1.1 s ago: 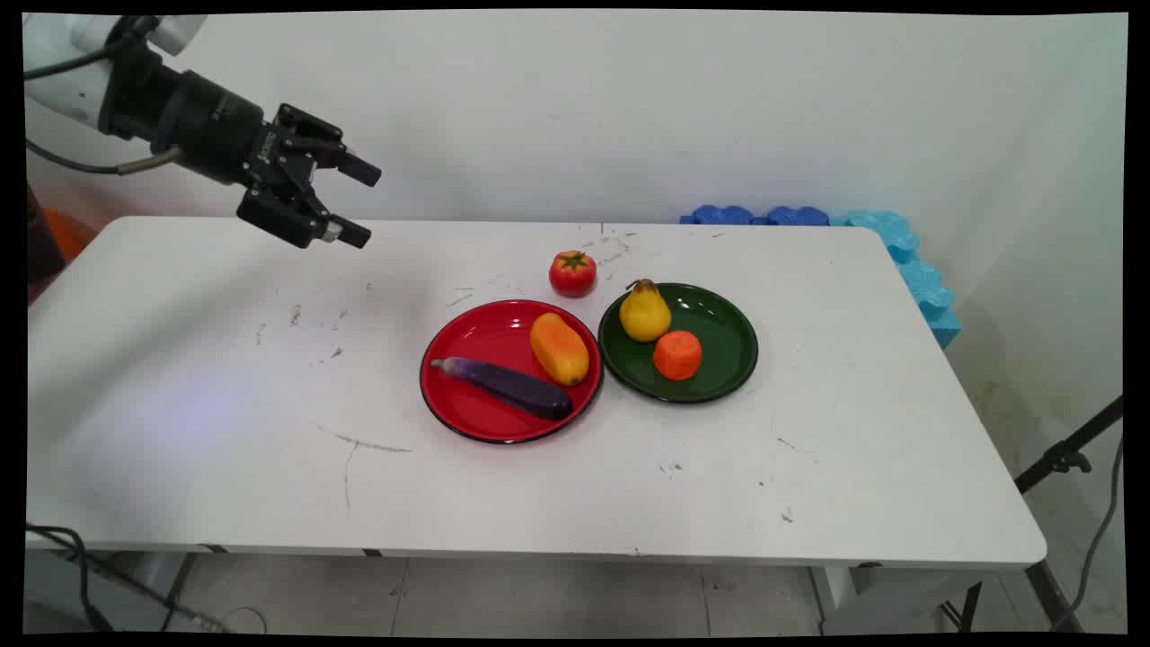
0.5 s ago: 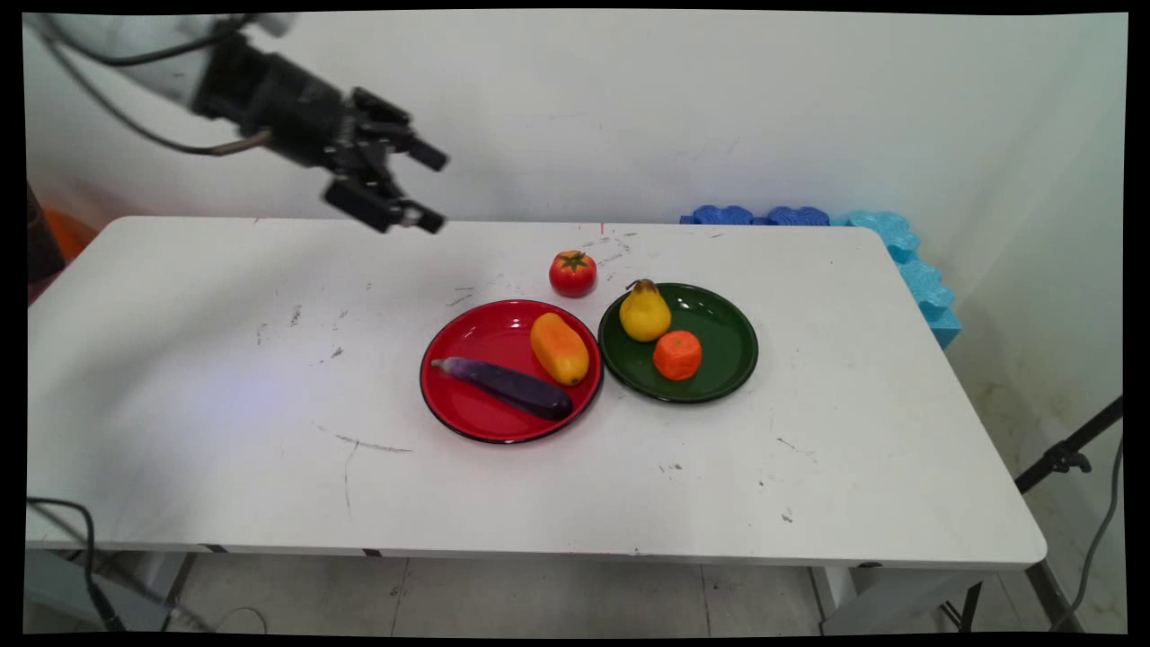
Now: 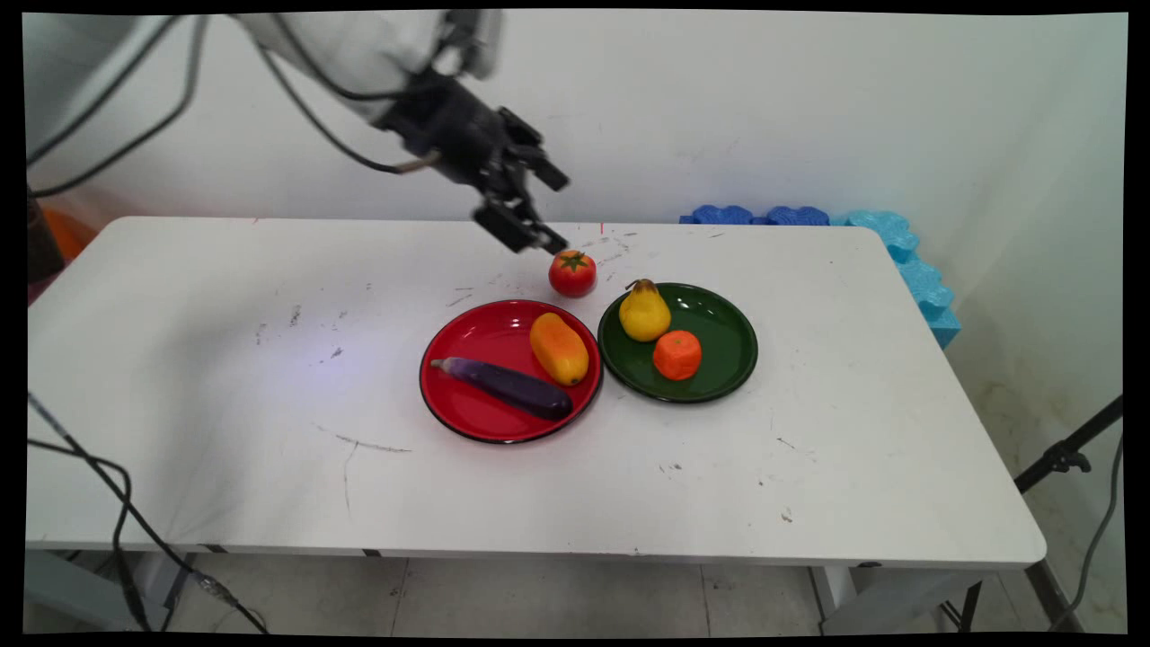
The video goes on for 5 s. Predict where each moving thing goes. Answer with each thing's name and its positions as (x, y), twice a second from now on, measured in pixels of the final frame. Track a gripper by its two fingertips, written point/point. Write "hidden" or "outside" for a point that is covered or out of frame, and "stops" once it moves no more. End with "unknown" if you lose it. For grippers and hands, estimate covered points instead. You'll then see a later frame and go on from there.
orange fruit: (677, 354) (677, 354) (677, 354) (677, 354) (681, 352) (688, 342) (696, 316) (677, 337) (658, 372) (639, 406) (627, 426)
black robot gripper: (562, 246)/(564, 183) (618, 303)/(627, 242) (640, 338)/(658, 283) (657, 360)/(676, 307) (671, 362)/(685, 321) (684, 347)/(693, 320) (691, 322)/(698, 292) (676, 345)/(681, 316) (658, 379)/(662, 352) (640, 414)/(644, 387) (629, 435)/(632, 408)

